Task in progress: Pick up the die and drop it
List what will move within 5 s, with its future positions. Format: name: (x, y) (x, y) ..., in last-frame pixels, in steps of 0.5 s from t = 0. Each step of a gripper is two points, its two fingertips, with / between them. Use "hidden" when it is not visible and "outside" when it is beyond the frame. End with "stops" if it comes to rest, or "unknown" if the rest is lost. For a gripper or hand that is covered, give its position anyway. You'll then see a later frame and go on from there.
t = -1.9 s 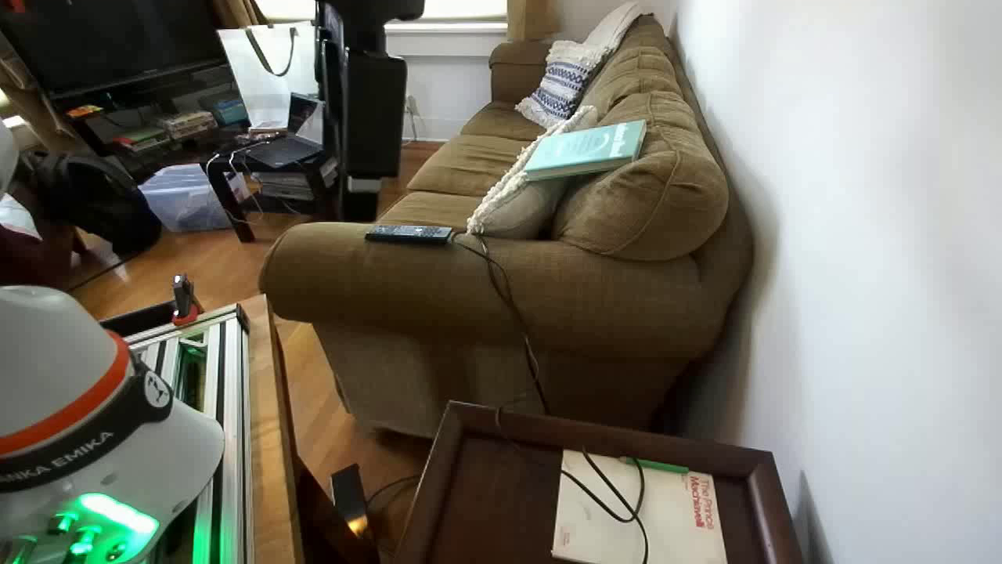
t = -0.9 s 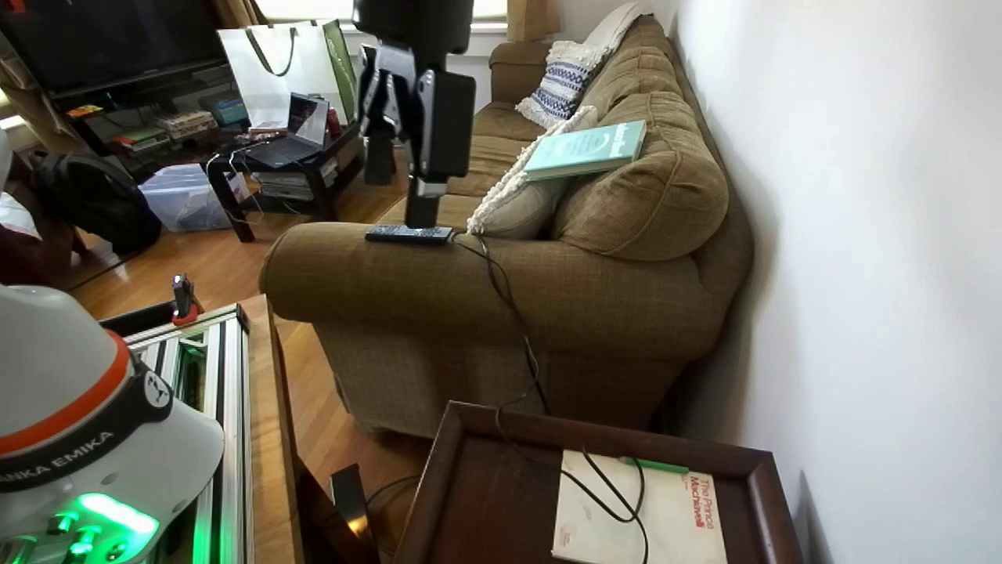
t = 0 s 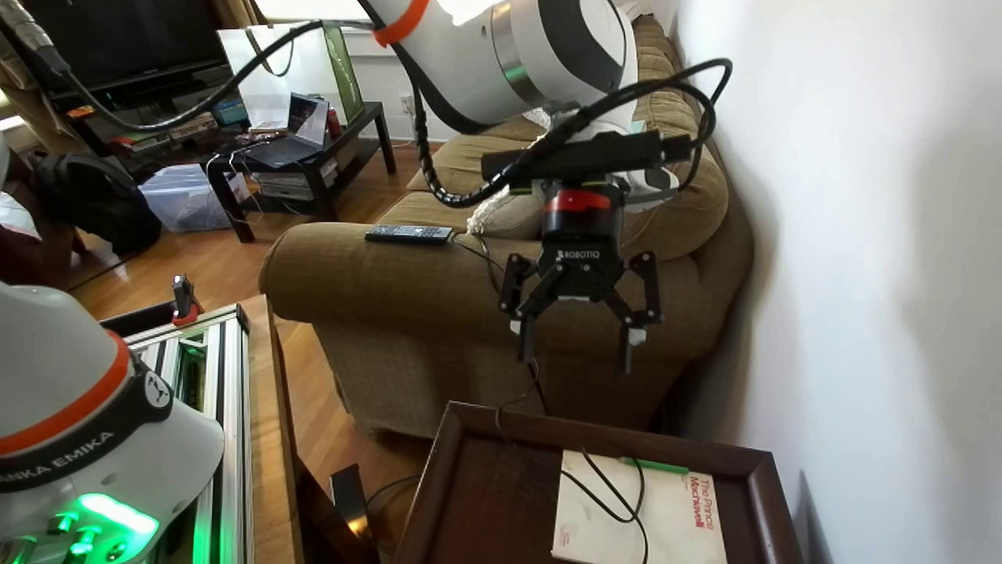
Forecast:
gripper: (624, 372)/(532, 363) (652, 476)/(553, 466) (659, 475)/(559, 465) (702, 502)/(600, 499) outside outside outside outside outside outside outside

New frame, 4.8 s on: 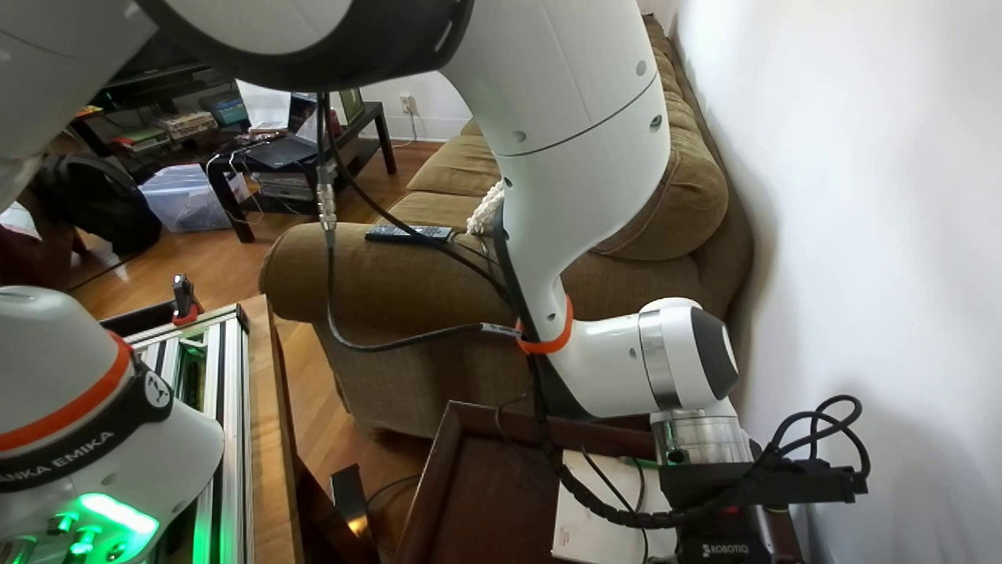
small red die: hidden hidden hidden hidden hidden hidden hidden hidden hidden (487, 516) (511, 517)
gripper: outside outside outside outside outside outside outside outside outside/(501, 560) (497, 527)/(479, 521) (501, 506)/(476, 498)

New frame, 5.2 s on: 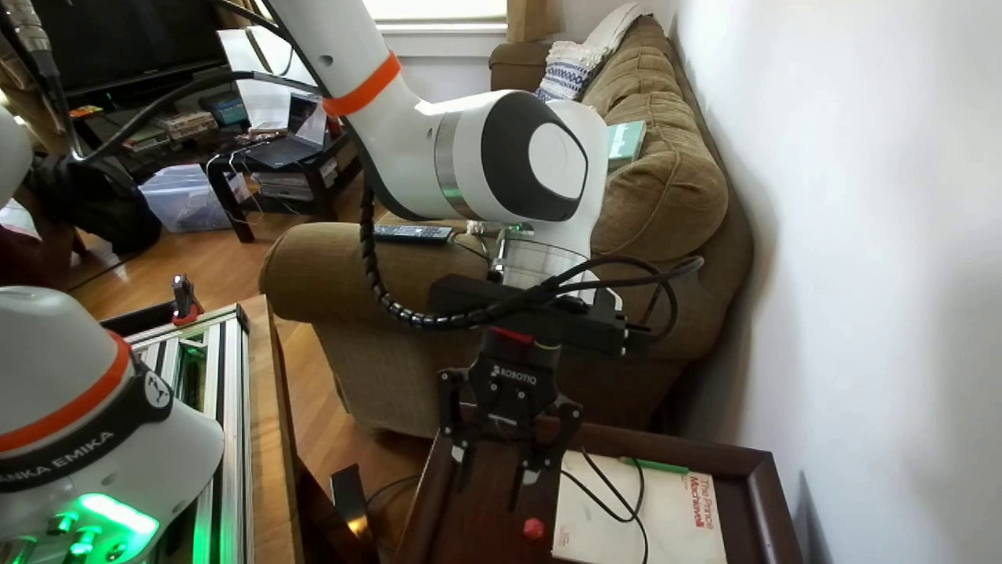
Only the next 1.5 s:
gripper: (514, 507)/(469, 492) (547, 505)/(456, 473) (561, 477)/(475, 441) (560, 442)/(485, 403)

